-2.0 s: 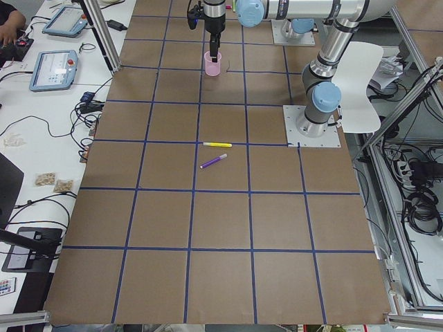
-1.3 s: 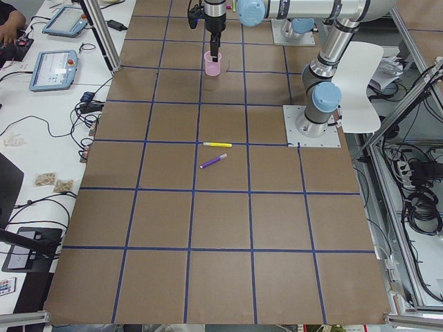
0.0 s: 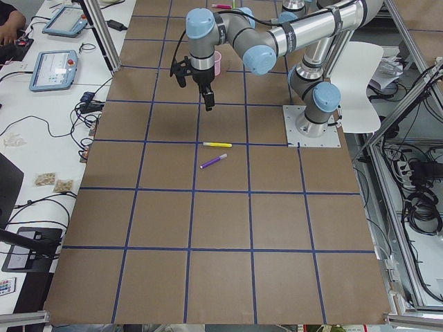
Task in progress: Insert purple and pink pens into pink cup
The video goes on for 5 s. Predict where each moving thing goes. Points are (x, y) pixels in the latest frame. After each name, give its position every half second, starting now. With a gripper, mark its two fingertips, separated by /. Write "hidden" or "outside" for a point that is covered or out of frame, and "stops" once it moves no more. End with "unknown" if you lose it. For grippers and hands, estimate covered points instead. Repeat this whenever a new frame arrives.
purple pen: (213, 161) (213, 161) (213, 161) (213, 161) (213, 161) (213, 161) (213, 160) (213, 159) (207, 147) (201, 135) (198, 127)
pink pen: (221, 6) (221, 6) (221, 6) (221, 6) (221, 5) (221, 4) (218, 3) (213, 0) (213, 15) (214, 30) hidden
left gripper: (209, 111)/(212, 106) (208, 143)/(211, 139) (206, 166)/(210, 162) (204, 171)/(208, 167) (204, 171)/(207, 167) (204, 170)/(207, 166) (204, 168)/(206, 165) (203, 167)/(205, 164) (196, 153)/(198, 150) (189, 140)/(191, 137) (186, 131)/(187, 128)
right gripper: outside outside (228, 7)/(228, 4) (228, 8)/(228, 5) (228, 7)/(228, 5) (228, 6)/(228, 4) outside outside outside (219, 36)/(219, 33) (219, 39)/(219, 36)

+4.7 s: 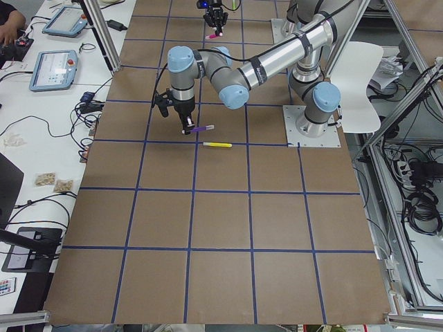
purple pen: (199, 129) (198, 125) (197, 120) (195, 115) (192, 108) (190, 100) (193, 77) (197, 54) (201, 50) (204, 52) (208, 54)
pink pen: (214, 36) hidden hidden hidden hidden hidden hidden (213, 63) stops
left gripper: (186, 134)/(188, 131) (186, 129)/(187, 126) (185, 124)/(186, 121) (183, 118)/(184, 115) (180, 112)/(181, 108) (179, 102)/(179, 99) (183, 78)/(183, 75) (186, 55)/(187, 52) (191, 50)/(191, 48) (195, 53)/(196, 50) (199, 55)/(200, 53)
right gripper: (219, 36)/(219, 33) (219, 41)/(219, 38) (219, 46)/(219, 43) (215, 43)/(215, 40) (210, 34)/(209, 31) (205, 27)/(204, 24) outside outside outside outside outside

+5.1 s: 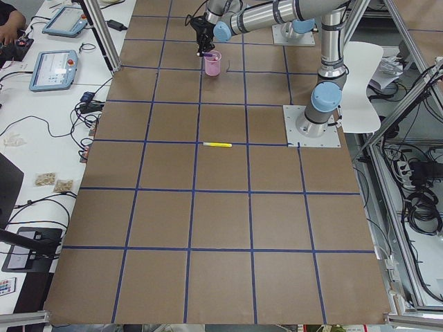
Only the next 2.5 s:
left gripper: (200, 56)/(201, 53) (200, 55)/(202, 51) (201, 53)/(203, 49) (203, 59)/(205, 55) (206, 66)/(207, 61) (208, 72)/(208, 67)

